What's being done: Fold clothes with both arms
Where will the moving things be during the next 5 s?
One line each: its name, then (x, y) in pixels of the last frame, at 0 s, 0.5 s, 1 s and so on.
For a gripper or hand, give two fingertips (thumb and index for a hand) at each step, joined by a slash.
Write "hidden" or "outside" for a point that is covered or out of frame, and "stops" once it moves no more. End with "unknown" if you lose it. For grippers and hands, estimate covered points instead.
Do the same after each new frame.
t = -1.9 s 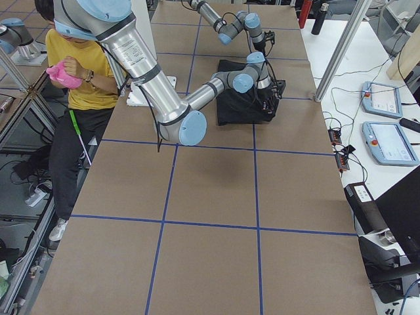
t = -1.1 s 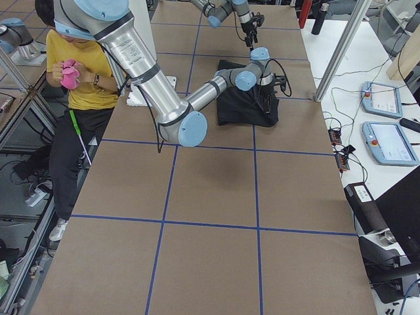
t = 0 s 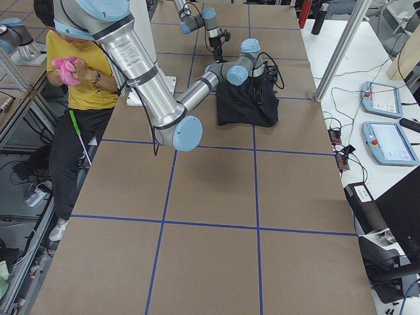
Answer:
black garment: (247, 93) (247, 93) (247, 93) (247, 93) (247, 85) (248, 77) (253, 75) (257, 73) (261, 72) stops
robot's left gripper: (222, 61)/(219, 66) (220, 63)/(218, 67) (220, 64)/(219, 66) (220, 65)/(220, 65) (228, 58)/(228, 58) (249, 45)/(249, 45) (277, 43)/(277, 44) (282, 40)/(281, 44) (272, 33)/(267, 40) (268, 31)/(263, 37) (267, 31)/(262, 37)
robot's right gripper: (262, 93)/(261, 105) (262, 93)/(261, 105) (261, 93)/(260, 105) (261, 93)/(260, 105) (257, 92)/(256, 104) (252, 89)/(251, 101) (250, 87)/(249, 99) (247, 87)/(246, 99) (252, 82)/(251, 94) (262, 80)/(260, 91) (265, 82)/(263, 93)

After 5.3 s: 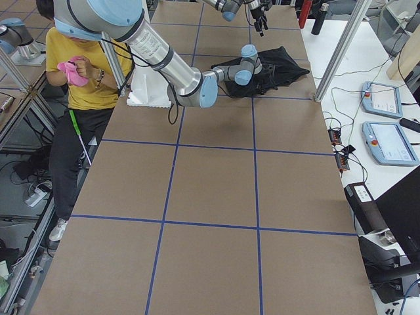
black garment: (261, 72) (261, 72) (261, 72) (261, 72) (257, 76) (253, 81) (250, 85) (247, 87) stops
pink plush toy: (73, 72) (72, 72) (71, 72) (67, 73) (65, 72) (63, 71) (63, 71) (67, 73) (69, 74) (66, 73) (63, 68)
hand on the left: (62, 72)/(68, 76) (61, 72)/(67, 76) (60, 72)/(66, 76) (56, 74)/(62, 78) (54, 70)/(59, 75) (52, 65)/(55, 73) (52, 62)/(55, 71) (58, 64)/(61, 70) (60, 65)/(62, 69) (56, 63)/(55, 70) (53, 64)/(52, 72)
hand on the right: (80, 57)/(73, 62) (81, 58)/(75, 63) (81, 59)/(75, 64) (80, 61)/(73, 65) (78, 62)/(72, 65) (76, 62)/(70, 65) (76, 63)/(69, 65) (78, 65)/(71, 67) (80, 66)/(73, 68) (80, 65)/(72, 67) (77, 63)/(70, 65)
robot's right gripper: (264, 85)/(262, 94) (264, 87)/(262, 94) (263, 86)/(261, 93) (262, 88)/(262, 90) (260, 84)/(260, 85) (251, 93)/(251, 93) (235, 100)/(235, 100) (231, 102)/(230, 102) (234, 87)/(232, 96) (221, 81)/(220, 92) (212, 86)/(213, 94)

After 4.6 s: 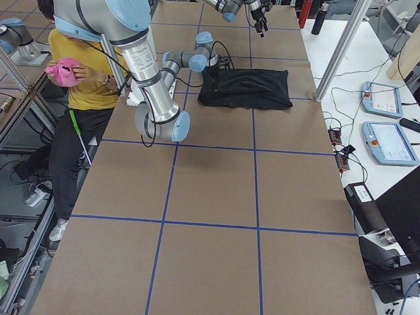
pink plush toy: (65, 72) (62, 67) (58, 61) (59, 62) (60, 65) (62, 68) (68, 77) (74, 86) (79, 94) (78, 97) (76, 98)
hand on the left: (55, 62)/(53, 70) (52, 65)/(52, 72) (48, 67)/(51, 74) (47, 66)/(50, 73) (47, 65)/(48, 72) (48, 64)/(48, 71) (57, 70)/(55, 78) (65, 77)/(63, 84) (73, 83)/(69, 91) (69, 87)/(67, 96) (67, 89)/(65, 98)
hand on the right: (79, 65)/(72, 67) (77, 63)/(70, 65) (74, 60)/(67, 63) (74, 60)/(68, 63) (76, 61)/(69, 63) (77, 62)/(70, 64) (78, 68)/(74, 74) (80, 75)/(77, 83) (81, 82)/(81, 92) (79, 85)/(78, 95) (77, 87)/(75, 96)
robot's left gripper: (266, 32)/(262, 38) (266, 32)/(262, 38) (266, 32)/(262, 38) (266, 32)/(262, 38) (266, 32)/(262, 38) (266, 32)/(262, 38) (266, 32)/(263, 38) (266, 32)/(263, 38) (263, 36)/(260, 41) (243, 48)/(241, 50) (213, 55)/(213, 58)
robot's right gripper: (218, 83)/(218, 93) (211, 86)/(212, 94) (209, 90)/(210, 94) (208, 91)/(209, 93) (209, 91)/(209, 91) (210, 91)/(210, 92) (203, 102)/(203, 102) (201, 102)/(201, 104) (213, 90)/(213, 99) (218, 84)/(218, 96) (221, 88)/(220, 100)

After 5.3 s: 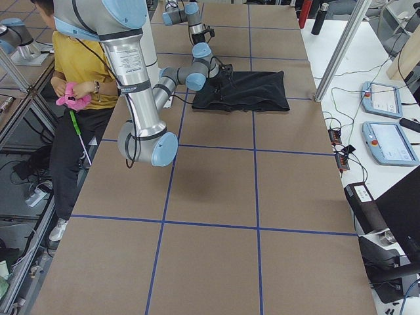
pink plush toy: (75, 96) (75, 97) (75, 97) (75, 97) (72, 91) (69, 85) (67, 81) (66, 79) (63, 72) stops
hand on the left: (66, 87)/(65, 96) (66, 87)/(65, 96) (67, 87)/(65, 96) (67, 87)/(66, 96) (64, 84)/(64, 93) (60, 82)/(63, 90) (58, 80)/(62, 88) (57, 77)/(61, 85) (56, 71)/(58, 79) stops
hand on the right: (75, 86)/(73, 95) (76, 86)/(74, 94) (77, 86)/(75, 94) (78, 85)/(77, 93) (78, 86)/(74, 93) (78, 86)/(71, 94) (79, 86)/(70, 94) (80, 81)/(71, 88) (77, 70)/(70, 73) (76, 72)/(68, 75) (77, 75)/(69, 79)
robot's left gripper: (204, 61)/(205, 65) (201, 68)/(202, 72) (202, 71)/(203, 74) (202, 73)/(203, 75) (202, 73)/(203, 75) (202, 73)/(202, 75) stops
robot's right gripper: (222, 88)/(222, 101) (223, 88)/(222, 101) (222, 87)/(222, 100) (222, 87)/(222, 100) (222, 87)/(222, 100) (222, 87)/(221, 100) (222, 87)/(221, 100) (221, 88)/(219, 101) (218, 91)/(213, 104) (211, 93)/(205, 105) (208, 94)/(202, 105)

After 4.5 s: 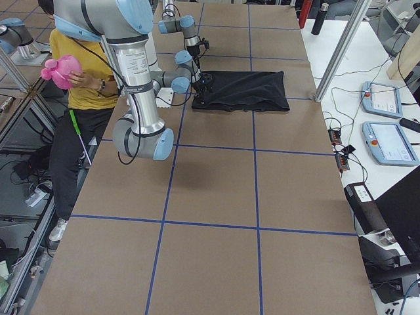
black garment: (241, 91) (241, 91) (242, 91) (242, 91) (241, 90) (238, 89) (234, 89) (232, 89) (231, 90) (233, 91) (237, 91)
pink plush toy: (64, 72) (65, 71) (66, 71) (66, 72) (65, 73) (65, 75) (64, 77) (65, 80) (66, 82) (67, 82) (70, 91)
hand on the left: (56, 71)/(59, 79) (55, 74)/(59, 81) (55, 76)/(60, 83) (55, 72)/(59, 80) (54, 69)/(57, 78) (52, 71)/(55, 81) (51, 73)/(54, 83) (53, 74)/(55, 83) (54, 74)/(56, 83) (56, 76)/(59, 84) (59, 84)/(63, 94)
hand on the right: (76, 72)/(68, 75) (77, 75)/(69, 79) (78, 78)/(69, 82) (77, 74)/(69, 76) (77, 70)/(70, 72) (78, 71)/(71, 72) (79, 72)/(72, 74) (79, 74)/(72, 77) (79, 77)/(72, 79) (79, 76)/(72, 79) (81, 82)/(75, 88)
robot's left gripper: (199, 75)/(199, 75) (199, 75)/(199, 75) (199, 75)/(199, 75) (199, 75)/(199, 75) (199, 75)/(199, 75) (198, 71)/(198, 71) (193, 58)/(193, 59) (190, 56)/(190, 56) (202, 54)/(202, 54) (225, 55)/(225, 55) (246, 59)/(246, 60)
robot's right gripper: (211, 93)/(205, 105) (208, 94)/(202, 105) (209, 94)/(203, 104) (208, 96)/(205, 102) (208, 97)/(208, 97) (209, 93)/(208, 94) (193, 84)/(192, 85) (191, 78)/(191, 79) (209, 78)/(209, 78) (226, 79)/(226, 79) (240, 83)/(240, 83)

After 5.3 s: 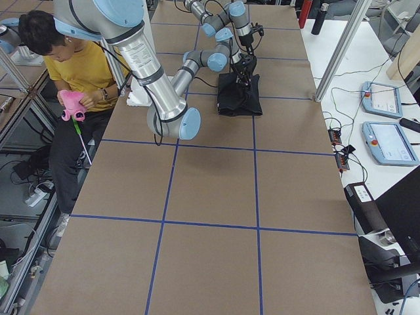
black garment: (240, 91) (243, 93) (245, 95) (245, 96) (246, 96) (246, 96) (249, 96) stops
pink plush toy: (73, 104) (75, 109) (76, 115) (79, 119) (78, 117) (76, 114) (73, 112) (75, 115) (77, 117) hidden hidden
hand on the left: (62, 94)/(66, 105) (64, 100)/(68, 110) (67, 106)/(70, 115) (73, 108)/(73, 118) (69, 106)/(69, 117) (66, 105)/(64, 115) (64, 104)/(64, 115) (67, 110)/(65, 121) (69, 112)/(69, 125) stops
hand on the right: (83, 94)/(79, 102) (84, 100)/(79, 108) (85, 105)/(80, 114) (86, 109)/(79, 116) (86, 108)/(79, 115) (86, 107)/(79, 114) (85, 109)/(77, 115) (87, 110)/(79, 123) (87, 110)/(81, 123) outside outside
robot's left gripper: (253, 63)/(253, 64) (257, 70)/(257, 70) (257, 70)/(258, 73) (258, 64)/(257, 70) (257, 61)/(256, 67) (257, 60)/(256, 67) (256, 59)/(255, 65) (253, 56)/(251, 62) (249, 37)/(246, 44) (249, 13)/(245, 20) outside/(238, 6)
robot's right gripper: (250, 87)/(249, 87) (260, 93)/(259, 94) (265, 94)/(264, 96) (267, 81)/(262, 90) (253, 76)/(249, 86) (255, 90)/(254, 91) (273, 99)/(273, 99) (279, 92)/(279, 92) (273, 87)/(273, 93) (264, 101)/(265, 114) (254, 141)/(257, 157)

